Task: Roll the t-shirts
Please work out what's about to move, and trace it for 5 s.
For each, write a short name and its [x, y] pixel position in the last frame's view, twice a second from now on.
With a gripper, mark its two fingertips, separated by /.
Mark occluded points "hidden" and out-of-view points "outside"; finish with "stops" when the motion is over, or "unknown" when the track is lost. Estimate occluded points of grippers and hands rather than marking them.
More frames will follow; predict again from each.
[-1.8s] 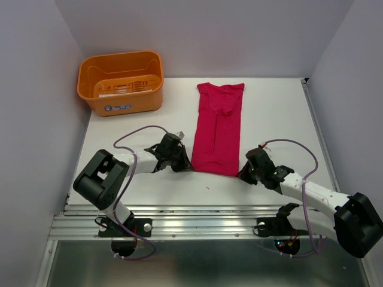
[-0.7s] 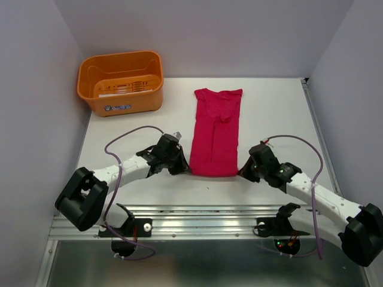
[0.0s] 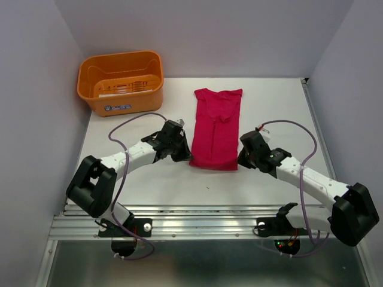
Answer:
red t-shirt: [217, 129] [217, 129] [216, 128] [216, 128] [216, 128] [216, 128] [216, 128] [216, 128] [216, 128] [215, 133] [214, 140]
robot's left gripper: [193, 158]/[193, 158] [194, 152]/[194, 152] [192, 151]/[196, 150] [191, 139]/[193, 139] [202, 153]/[202, 153] [198, 144]/[198, 144] [203, 145]/[203, 145] [197, 146]/[197, 146] [204, 143]/[204, 143] [201, 160]/[201, 160] [193, 173]/[193, 173]
robot's right gripper: [238, 159]/[238, 159] [240, 152]/[240, 152] [238, 149]/[240, 150] [238, 146]/[239, 146] [236, 152]/[236, 152] [232, 148]/[232, 148] [234, 147]/[234, 147] [234, 149]/[234, 149] [231, 151]/[231, 151] [231, 158]/[231, 158] [233, 169]/[233, 169]

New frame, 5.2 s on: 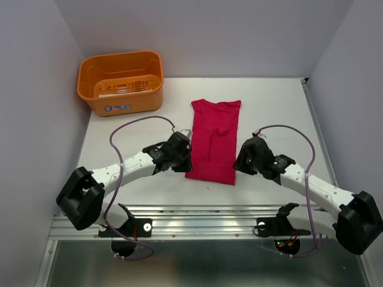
red t-shirt: [214, 142] [214, 142] [214, 142] [214, 142] [214, 139] [214, 135] [214, 133] stops
robot's left gripper: [190, 169]/[192, 169] [181, 179]/[189, 178] [186, 176]/[188, 176] [187, 176]/[187, 176] [187, 169]/[187, 169] [188, 156]/[188, 156] [190, 148]/[190, 148] [191, 144]/[191, 144] [191, 140]/[191, 140] [181, 137]/[193, 135] [191, 141]/[191, 141]
robot's right gripper: [233, 166]/[239, 167] [234, 181]/[239, 183] [231, 182]/[234, 184] [232, 183]/[232, 183] [234, 175]/[234, 175] [234, 163]/[234, 163] [233, 156]/[233, 156] [233, 152]/[233, 152] [234, 149]/[234, 149] [232, 144]/[238, 145] [228, 147]/[228, 147]

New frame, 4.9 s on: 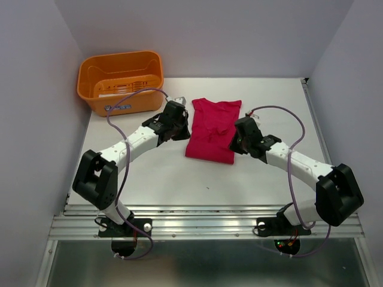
red t-shirt: [214, 131] [214, 131] [214, 131] [214, 131] [214, 131] [212, 137] [212, 141] [211, 145] stops
robot's left gripper: [190, 136]/[190, 136] [192, 149]/[192, 149] [198, 142]/[198, 142] [205, 152]/[205, 152] [197, 142]/[197, 142] [193, 157]/[193, 157] [188, 168]/[188, 168] [178, 179]/[185, 178] [184, 177]/[187, 177] [186, 177]/[186, 177] [182, 180]/[186, 180]
robot's right gripper: [229, 146]/[229, 146] [232, 152]/[232, 152] [225, 144]/[225, 144] [217, 150]/[218, 151] [225, 145]/[226, 145] [227, 158]/[228, 159] [227, 169]/[232, 170] [233, 177]/[242, 180] [231, 179]/[237, 181] [231, 179]/[233, 180] [231, 179]/[234, 180]

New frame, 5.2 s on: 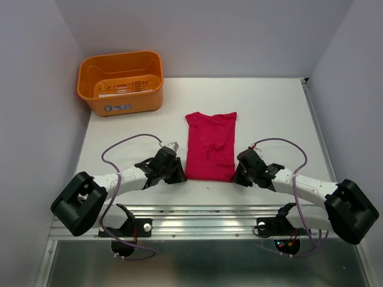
red t-shirt: [211, 147] [211, 146] [211, 144] [211, 141] [211, 139] [211, 136] [212, 134] [212, 132] stops
robot's left gripper: [183, 179]/[186, 179] [187, 179]/[187, 179] [191, 168]/[191, 168] [190, 157]/[190, 157] [191, 150]/[191, 150] [192, 144]/[192, 144] [188, 140]/[193, 139] [190, 128]/[190, 128] [202, 142]/[202, 142] [202, 138]/[202, 138] [206, 134]/[206, 134]
robot's right gripper: [231, 179]/[233, 180] [233, 179]/[233, 179] [235, 172]/[235, 172] [235, 161]/[235, 161] [236, 153]/[236, 153] [237, 145]/[237, 145] [234, 137]/[240, 139] [237, 133]/[237, 133] [231, 142]/[231, 142] [227, 138]/[227, 138] [223, 129]/[223, 129]

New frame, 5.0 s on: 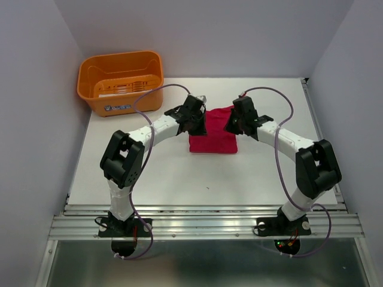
red t-shirt: [212, 130] [212, 131] [212, 134] [211, 138] [212, 156] [212, 156] [208, 157] stops
robot's left gripper: [206, 134]/[206, 134] [203, 133]/[203, 133] [201, 138]/[201, 138] [201, 148]/[201, 148] [208, 177]/[208, 177] [194, 149]/[194, 149] [188, 159]/[188, 159] [194, 145]/[203, 148] [210, 176]/[221, 186] [214, 181]/[222, 191] [216, 180]/[218, 182]
robot's right gripper: [223, 129]/[223, 129] [215, 140]/[215, 140] [231, 138]/[231, 138] [232, 144]/[232, 144] [242, 154]/[243, 154] [241, 154]/[242, 154] [237, 154]/[237, 154] [240, 138]/[253, 144] [249, 157]/[262, 167] stops

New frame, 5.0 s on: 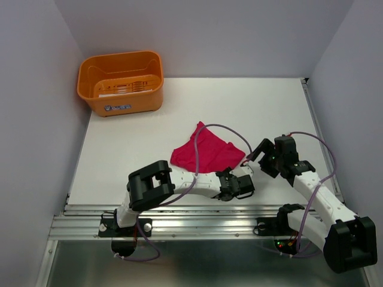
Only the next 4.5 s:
robot's left gripper: [216, 180]/[218, 184] [219, 177]/[219, 177] [220, 180]/[220, 180] [216, 174]/[224, 183] [217, 171]/[230, 185] [216, 176]/[230, 189] [216, 174]/[227, 184] [219, 176]/[219, 176] [218, 173]/[219, 174] [213, 172]/[214, 172]
robot's right gripper: [246, 157]/[259, 168] [237, 163]/[248, 174] [229, 154]/[235, 165] [229, 158]/[229, 158] [233, 159]/[233, 159] [233, 159]/[233, 159] [233, 159]/[233, 159] [233, 160]/[233, 161] [239, 140]/[249, 154] [246, 141]/[258, 154]

